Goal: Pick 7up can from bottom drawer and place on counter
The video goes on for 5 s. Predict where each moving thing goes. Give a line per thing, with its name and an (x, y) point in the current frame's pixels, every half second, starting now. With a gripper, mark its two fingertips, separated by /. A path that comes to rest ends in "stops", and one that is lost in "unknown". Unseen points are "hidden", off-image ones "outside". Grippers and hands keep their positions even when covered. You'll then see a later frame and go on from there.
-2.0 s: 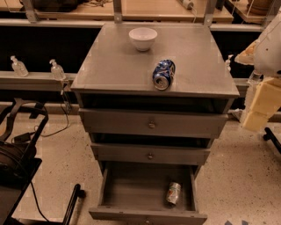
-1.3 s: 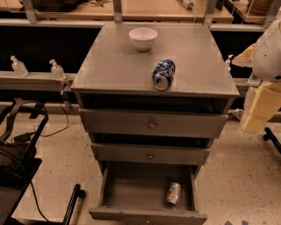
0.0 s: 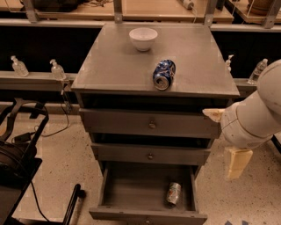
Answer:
robot gripper: (203, 111)/(231, 179) (195, 117)/(231, 180) (190, 124)/(231, 185) (182, 132)/(231, 184) (172, 144)/(229, 184) (172, 146)/(230, 184) (171, 150)/(230, 183) (168, 156)/(225, 180) (166, 161)/(220, 176) (166, 163)/(220, 178) (161, 166)/(206, 183)

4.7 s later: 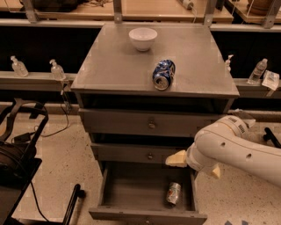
robot gripper: (166, 163)/(218, 178) (158, 167)/(200, 185) (153, 172)/(188, 187) (152, 174)/(188, 187) (151, 176)/(186, 188) (150, 180)/(184, 191) (148, 186)/(181, 196) (146, 191)/(178, 200) (148, 190)/(180, 200) (151, 188)/(182, 198) (153, 188)/(184, 197)

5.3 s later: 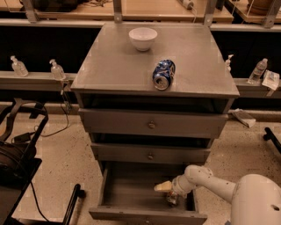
white and green 7up can: (173, 193) (173, 193) (171, 194) (168, 193) (168, 192) (167, 188) (167, 182) (166, 182) (167, 177) (172, 171) (174, 164)
robot gripper: (155, 189)/(185, 198) (155, 191)/(183, 199) (156, 195)/(179, 200) (159, 197)/(175, 201) (160, 196)/(174, 200) (161, 192)/(172, 198) (161, 187)/(169, 194) (162, 189)/(168, 194) (166, 185)/(168, 188) (170, 180)/(171, 183) (171, 175)/(173, 178)

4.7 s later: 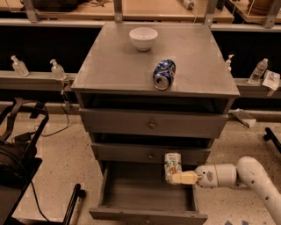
white and green 7up can: (173, 169) (175, 162) (175, 157) (175, 152) (174, 145) (167, 129) (162, 119) (161, 112) (163, 106) (167, 97) (169, 90)
robot gripper: (171, 178)/(173, 181) (170, 173)/(173, 176) (170, 169)/(172, 172) (170, 163)/(172, 166) (170, 155)/(172, 159) (164, 138)/(166, 143) (159, 130)/(162, 134) (158, 123)/(161, 128) (159, 117)/(163, 123) (162, 106)/(168, 115) (164, 98)/(171, 108)

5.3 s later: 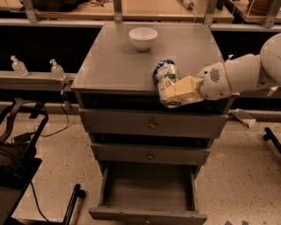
white and green 7up can: (169, 86) (174, 83) (178, 79) (182, 76) (185, 73) (188, 71) (191, 69) (194, 67) (194, 68) (192, 69) (189, 74)
robot gripper: (164, 94)/(172, 104) (168, 89)/(177, 101) (171, 83)/(182, 97) (175, 80)/(187, 94) (177, 78)/(190, 91) (179, 75)/(192, 88) (182, 73)/(196, 86) (185, 71)/(198, 85) (184, 71)/(199, 85) (182, 70)/(200, 86) (180, 67)/(203, 87)

